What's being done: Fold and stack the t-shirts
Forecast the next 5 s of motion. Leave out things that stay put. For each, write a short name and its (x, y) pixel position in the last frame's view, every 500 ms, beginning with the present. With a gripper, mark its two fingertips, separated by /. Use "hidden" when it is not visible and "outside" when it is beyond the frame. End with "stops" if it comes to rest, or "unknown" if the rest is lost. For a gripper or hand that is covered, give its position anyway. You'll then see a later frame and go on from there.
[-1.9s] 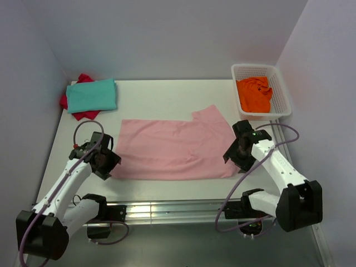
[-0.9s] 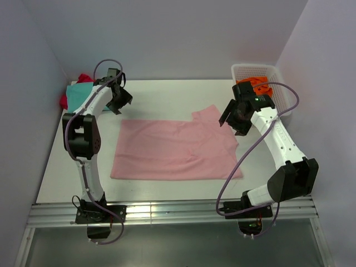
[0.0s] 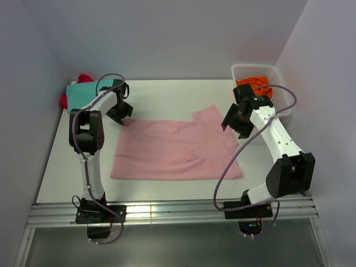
pink t-shirt: (179, 147) (179, 147) (179, 147) (179, 147) (179, 147) (179, 147) (179, 147) (179, 146) (178, 143) (177, 147) (175, 154)
robot's left gripper: (123, 125)/(129, 117) (125, 122)/(126, 121) (125, 124)/(125, 124) (124, 126)/(124, 126) (126, 121)/(126, 121) (128, 122)/(128, 122) (127, 124)/(127, 124) (127, 121)/(127, 121) (123, 119)/(123, 119) (119, 127)/(119, 127) (116, 137)/(116, 137)
robot's right gripper: (225, 130)/(239, 137) (224, 119)/(237, 126) (212, 101)/(223, 106) (211, 98)/(221, 104) (205, 101)/(214, 106) (209, 105)/(214, 108) (212, 110)/(212, 110) (214, 106)/(214, 106) (218, 100)/(218, 100) (217, 109)/(217, 109) (221, 129)/(221, 129)

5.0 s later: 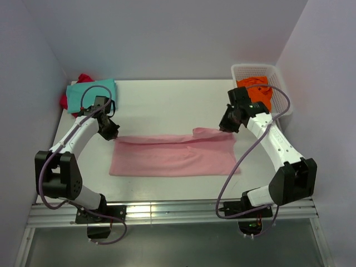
pink t-shirt: (175, 154) (173, 157) (173, 158) (173, 159) (173, 159) (161, 151) (148, 128) (147, 126) stops
robot's left gripper: (116, 137)/(116, 137) (113, 148)/(113, 148) (104, 153)/(115, 140) (109, 142)/(117, 134) (109, 137)/(117, 129) (103, 134)/(110, 127) (102, 125)/(110, 118) (104, 129)/(111, 122) (103, 129)/(109, 121) (100, 133)/(107, 125) (99, 136)/(107, 127)
robot's right gripper: (221, 129)/(221, 129) (223, 154)/(223, 154) (217, 159)/(233, 168) (215, 155)/(231, 163) (215, 153)/(223, 156) (208, 140)/(208, 140) (161, 79)/(173, 88) (171, 105)/(185, 112) (156, 154)/(173, 158) (145, 155)/(162, 158) (151, 154)/(155, 155)

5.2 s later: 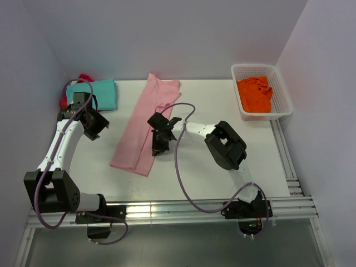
pink t-shirt: (147, 126) (155, 126) (160, 127) (160, 127) (160, 127) (160, 127) (160, 127) (162, 128) (164, 124) (164, 115) (163, 113)
robot's left gripper: (99, 136)/(107, 128) (100, 137)/(108, 129) (115, 141)/(123, 134) (131, 167)/(141, 161) (136, 171)/(145, 167) (136, 175)/(145, 171) (138, 174)/(145, 171) (142, 173)/(142, 173) (146, 162)/(146, 162) (149, 134)/(149, 134) (145, 117)/(145, 117)
robot's right gripper: (154, 155)/(154, 155) (171, 154)/(171, 154) (174, 152)/(186, 154) (187, 156)/(198, 159) (187, 167)/(197, 169) (177, 170)/(187, 171) (175, 172)/(180, 172) (179, 173)/(179, 173) (183, 165)/(183, 165) (185, 132)/(185, 132) (181, 117)/(181, 117)

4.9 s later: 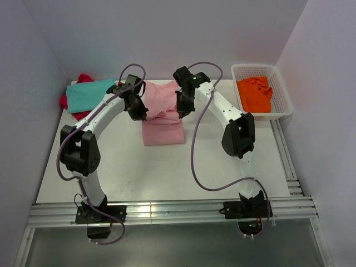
pink t-shirt: (163, 113) (162, 112) (162, 112) (162, 112) (162, 112) (162, 112) (163, 113) (164, 118) (167, 128) (167, 126) (165, 120)
robot's left gripper: (145, 119)/(145, 119) (137, 117)/(151, 108) (128, 124)/(143, 114) (137, 146)/(151, 137) (139, 145)/(151, 136) (140, 143)/(149, 137) (144, 139)/(145, 139) (145, 143)/(145, 143) (145, 149)/(145, 149) (146, 134)/(146, 134) (137, 108)/(150, 97)
robot's right gripper: (181, 117)/(181, 117) (179, 114)/(195, 117) (190, 120)/(205, 126) (174, 133)/(189, 137) (175, 139)/(185, 142) (176, 140)/(182, 142) (179, 142)/(179, 142) (184, 146)/(184, 146) (192, 148)/(192, 148) (190, 132)/(190, 132) (172, 93)/(188, 98)

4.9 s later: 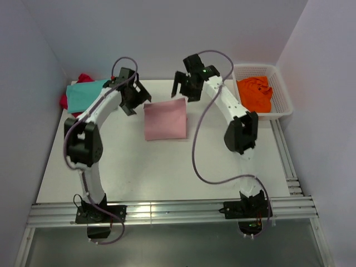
pink t-shirt: (165, 120) (166, 121) (168, 120) (175, 117) (164, 105) (150, 94) (120, 86) (104, 84) (97, 87) (100, 93) (100, 93)
robot's left gripper: (136, 113)/(150, 102) (132, 113)/(144, 101) (144, 129)/(156, 119) (161, 122)/(162, 122) (162, 105)/(162, 105) (140, 87)/(140, 87) (112, 78)/(112, 77) (90, 75)/(90, 75) (83, 90)/(84, 87) (84, 116)/(90, 103) (84, 110)/(94, 97)
robot's right gripper: (173, 97)/(188, 102) (189, 114)/(205, 120) (197, 127)/(214, 133) (210, 134)/(226, 141) (212, 132)/(228, 139) (216, 140)/(232, 148) (215, 148)/(231, 156) (215, 148)/(231, 156) (214, 148)/(230, 156) (214, 148)/(230, 156) (214, 136)/(230, 143)

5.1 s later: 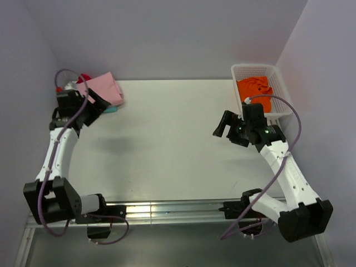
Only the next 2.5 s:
robot's left gripper: (98, 115)/(109, 104) (105, 138)/(119, 129) (94, 133)/(110, 123) (74, 137)/(91, 124) stops
robot's right gripper: (214, 134)/(231, 140) (222, 132)/(240, 137) (228, 135)/(247, 139) stops

